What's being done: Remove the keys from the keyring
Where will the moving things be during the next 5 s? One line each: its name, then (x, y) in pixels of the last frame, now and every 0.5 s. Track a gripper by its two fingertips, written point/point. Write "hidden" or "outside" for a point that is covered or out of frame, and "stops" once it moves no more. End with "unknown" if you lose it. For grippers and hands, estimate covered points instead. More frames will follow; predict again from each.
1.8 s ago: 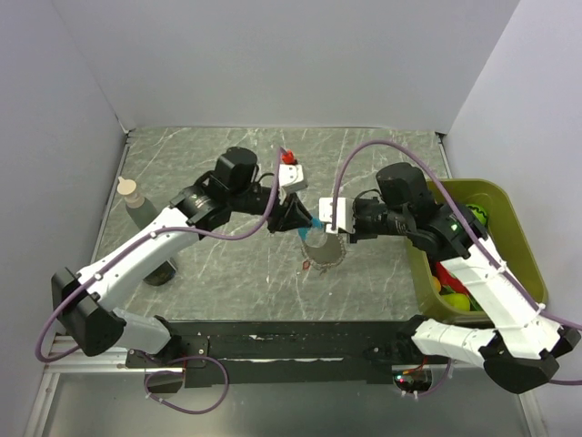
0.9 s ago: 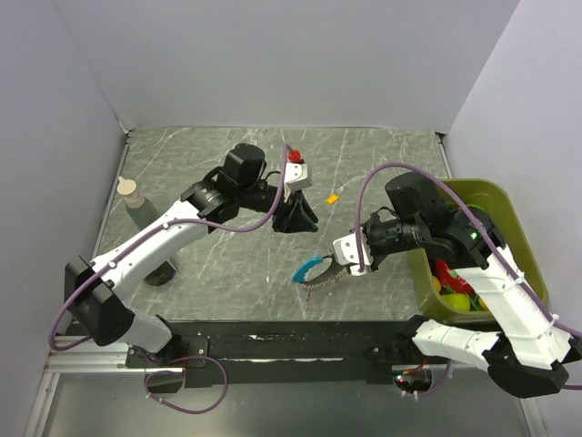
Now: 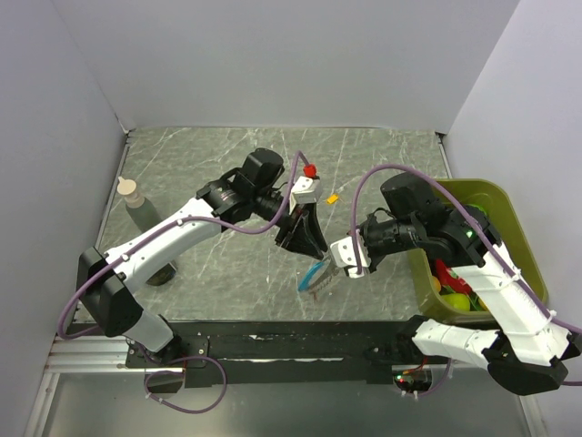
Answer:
metal keyring plate with blue handle: (318, 275) (316, 272) (323, 269) (321, 271) (318, 271) (319, 269) (319, 269) (318, 268) stops
key with red tag: (315, 296) (299, 301) (311, 284) (304, 286) (297, 288) (301, 286) (301, 289) (301, 291) (302, 285) (301, 278) (298, 285)
robot's right gripper: (337, 246)/(337, 246) (337, 244)/(337, 244) (337, 247)/(337, 247) (335, 248)/(335, 248) (333, 245)/(333, 245) (332, 240)/(332, 240) (334, 240)/(334, 240) (340, 246)/(337, 230) (328, 249)/(326, 231) (327, 249)/(326, 241) (329, 244)/(328, 235)

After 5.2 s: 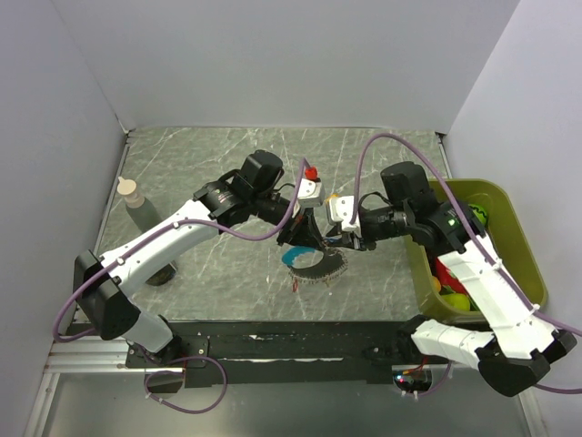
metal keyring plate with blue handle: (315, 263) (312, 262) (316, 257) (319, 253) (316, 251) (315, 253) (322, 259) (328, 264) (325, 260) (332, 258) (331, 247)
key with red tag: (295, 285) (291, 283) (296, 277) (303, 273) (301, 269) (300, 272) (312, 282) (323, 292) (315, 284) (329, 287) (327, 267)
key with yellow tag: (327, 282) (321, 286) (327, 280) (334, 271) (332, 266) (331, 267) (338, 268) (345, 268) (336, 263) (346, 262) hidden
robot's left gripper: (324, 248)/(324, 248) (322, 248)/(322, 248) (324, 243)/(324, 243) (328, 239)/(328, 239) (327, 240)/(327, 240) (327, 241)/(327, 243) (327, 241)/(325, 247) (328, 234)/(327, 242) (334, 229)/(333, 238) (336, 229)/(336, 237) (339, 219)/(339, 228)
robot's right gripper: (328, 245)/(327, 237) (324, 244)/(324, 240) (328, 236)/(328, 236) (336, 229)/(336, 229) (341, 234)/(341, 234) (339, 231)/(339, 231) (340, 230)/(340, 230) (338, 232)/(338, 232) (338, 232)/(338, 232) (342, 221)/(342, 221) (347, 212)/(347, 212)

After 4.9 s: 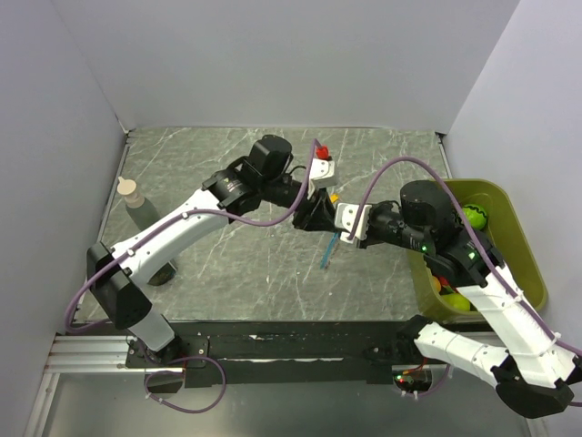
metal keyring plate with blue handle: (331, 248) (333, 246) (332, 247) (331, 249) (331, 247) (332, 249) (325, 239) (330, 249) (326, 257) (332, 254) (327, 259)
key with red tag: (326, 268) (329, 265) (325, 269) (321, 279) (324, 272) (320, 277) (309, 261) (317, 267) (304, 288) (329, 275) (319, 293)
robot's left gripper: (339, 222)/(339, 230) (340, 221)/(340, 228) (341, 218)/(341, 226) (342, 219)/(342, 222) (342, 220)/(342, 223) (344, 222)/(344, 222) (338, 213)/(338, 213) (336, 209)/(336, 209) (334, 209)/(334, 211) (337, 219)/(336, 225) (339, 221)/(338, 228)

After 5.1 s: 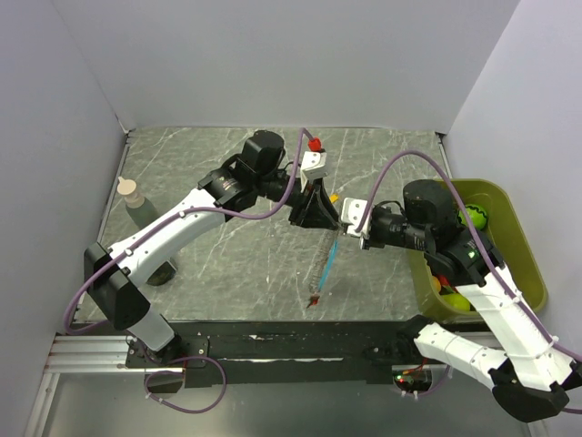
metal keyring plate with blue handle: (325, 260) (333, 246) (343, 245) (331, 251) (340, 244) (343, 237) (345, 242) (338, 244) (344, 247) (335, 256) (334, 253)
key with red tag: (313, 300) (315, 269) (339, 277) (313, 287) (328, 260) (359, 253) (361, 268) (331, 269) (344, 279) (325, 285) (320, 274)
key with yellow tag: hidden hidden (350, 247) (319, 250) hidden (339, 256) (332, 262) (323, 246) (358, 247) (330, 257) (315, 247)
robot's left gripper: (339, 221)/(338, 228) (339, 217)/(338, 225) (341, 213)/(340, 222) (343, 220)/(343, 228) (344, 219)/(343, 226) (344, 223)/(344, 223) (345, 220)/(344, 227) (346, 218)/(347, 225) (347, 218)/(347, 218) (342, 229)/(342, 229) (338, 234)/(338, 234)
robot's right gripper: (343, 222)/(343, 222) (347, 212)/(347, 212) (347, 209)/(347, 209) (346, 209)/(346, 209) (347, 209)/(347, 209) (346, 209)/(346, 209) (347, 209)/(347, 209) (349, 208)/(349, 208) (350, 209)/(350, 209) (346, 217)/(346, 217) (343, 222)/(343, 222)

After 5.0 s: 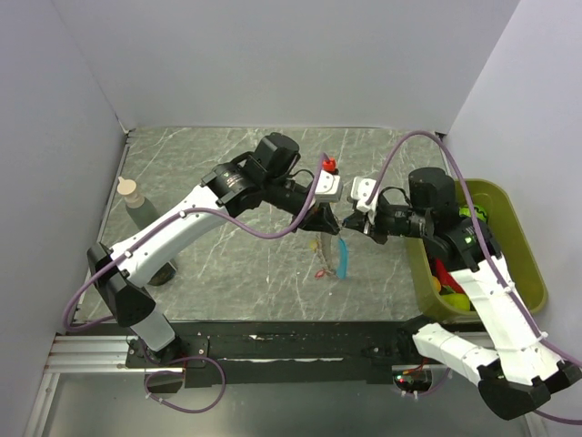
metal keyring plate with blue handle: (334, 253) (340, 257) (338, 254) (336, 252) (343, 248) (342, 244) (351, 234) (346, 241) (341, 234) (349, 241) (348, 241)
key with red tag: (320, 273) (351, 291) (341, 283) (331, 274) (347, 281) (338, 274) (354, 257) (341, 275) (330, 260) (343, 277) (337, 274)
key with yellow tag: (314, 246) (329, 265) (323, 257) (317, 249) (323, 259) (316, 251) hidden hidden hidden (344, 242) (350, 242)
key with blue tag: hidden hidden hidden (347, 220) (349, 215) (351, 208) (353, 204) (358, 201) stops
robot's left gripper: (338, 234)/(338, 234) (338, 235)/(338, 235) (337, 237)/(337, 237) (340, 235)/(338, 241) (342, 229)/(339, 238) (345, 224)/(340, 237) (346, 215)/(341, 234) (348, 202)/(347, 222) (351, 202)/(350, 219) (353, 207)/(353, 212) (354, 209)/(354, 209)
robot's right gripper: (344, 222)/(344, 222) (342, 224)/(342, 224) (342, 227)/(342, 227) (345, 220)/(345, 220) (348, 212)/(348, 212) (349, 207)/(349, 207) (352, 202)/(352, 202) (354, 200)/(354, 200) stops

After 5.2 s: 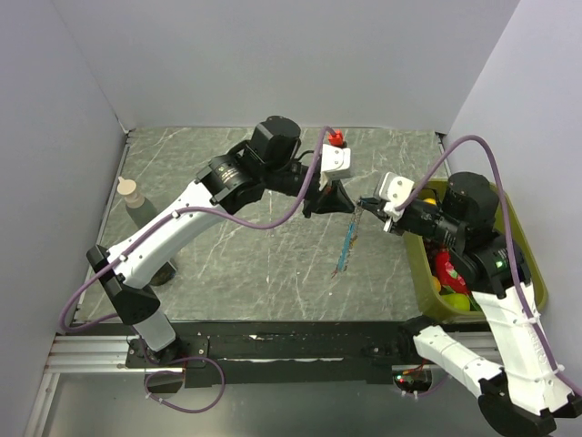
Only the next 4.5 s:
key with red tag: (335, 273) (340, 273) (339, 268) (333, 264) (331, 273) (321, 271) (318, 270) (314, 270) (319, 266) (321, 270)
key with yellow tag: (353, 242) hidden hidden hidden (331, 243) (345, 249) (346, 254) (345, 252) (349, 244) (352, 249)
robot's left gripper: (353, 209)/(353, 209) (348, 204)/(348, 204) (346, 204)/(346, 204) (345, 204)/(345, 204) (348, 199)/(346, 207) (351, 203)/(350, 212) (355, 211)/(354, 220) stops

